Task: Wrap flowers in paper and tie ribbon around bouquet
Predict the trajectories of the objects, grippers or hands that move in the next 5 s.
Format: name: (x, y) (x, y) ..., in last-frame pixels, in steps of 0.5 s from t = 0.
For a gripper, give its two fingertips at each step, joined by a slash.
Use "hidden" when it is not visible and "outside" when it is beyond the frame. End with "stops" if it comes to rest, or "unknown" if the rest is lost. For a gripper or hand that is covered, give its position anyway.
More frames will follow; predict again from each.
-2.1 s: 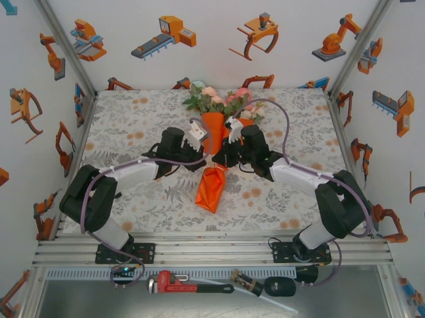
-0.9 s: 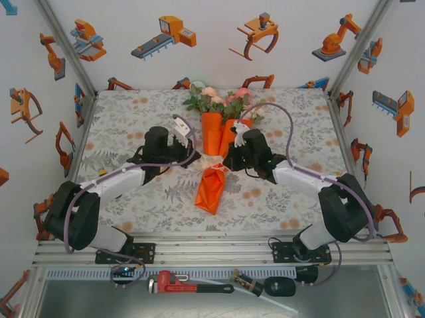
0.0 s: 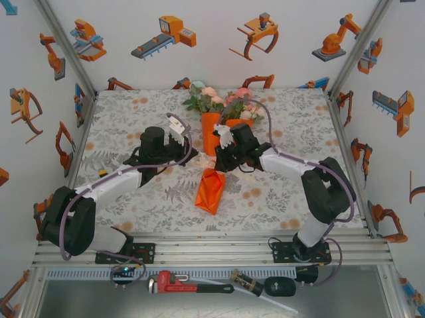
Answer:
robot's left gripper: (198, 143)/(198, 143) (205, 150)/(205, 150) (213, 152)/(213, 152) (219, 145)/(219, 145) (219, 145)/(219, 145) (219, 145)/(219, 145) (219, 146)/(220, 146) (196, 134)/(202, 136) (186, 151)/(192, 150) (194, 150)/(199, 149) (186, 143)/(186, 143)
robot's right gripper: (213, 160)/(216, 158) (213, 148)/(213, 148) (209, 151)/(210, 151) (208, 154)/(213, 152) (228, 143)/(237, 142) (223, 147)/(229, 147) (224, 144)/(224, 144) (229, 144)/(229, 144) (229, 145)/(229, 145) (229, 144)/(229, 144) (232, 145)/(232, 145)

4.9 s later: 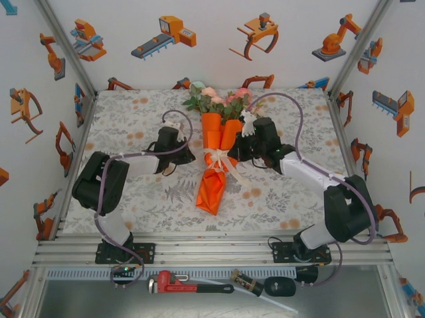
robot's left gripper: (192, 148)/(192, 148) (178, 142)/(178, 142) (176, 144)/(176, 144) (172, 146)/(172, 146) (172, 146)/(176, 146) (193, 159)/(199, 163) (203, 166)/(203, 166) (187, 165)/(187, 165) (171, 159)/(178, 160) (172, 149)/(179, 149) (175, 154)/(179, 154)
robot's right gripper: (230, 144)/(230, 144) (243, 147)/(243, 147) (251, 147)/(251, 147) (251, 160)/(251, 160) (252, 164)/(252, 164) (249, 159)/(249, 159) (248, 158)/(248, 158) (248, 158)/(248, 158) (248, 158)/(248, 158) (248, 158)/(248, 158) (245, 154)/(245, 154)

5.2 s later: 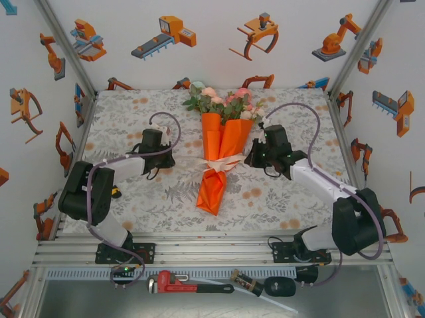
robot's left gripper: (173, 153)/(173, 153) (163, 148)/(163, 148) (161, 150)/(161, 150) (160, 150)/(160, 150) (159, 152)/(159, 152) (158, 154)/(158, 154) (155, 151)/(159, 150) (163, 135)/(172, 136) (135, 145)/(161, 149) (113, 157)/(138, 154) (112, 160)/(135, 156)
robot's right gripper: (249, 152)/(249, 152) (261, 163)/(261, 163) (266, 164)/(266, 164) (269, 166)/(269, 166) (277, 169)/(277, 169) (282, 167)/(282, 167) (278, 160)/(283, 163) (263, 136)/(274, 137) (298, 141)/(322, 148) (292, 152)/(313, 157) (290, 148)/(312, 153)

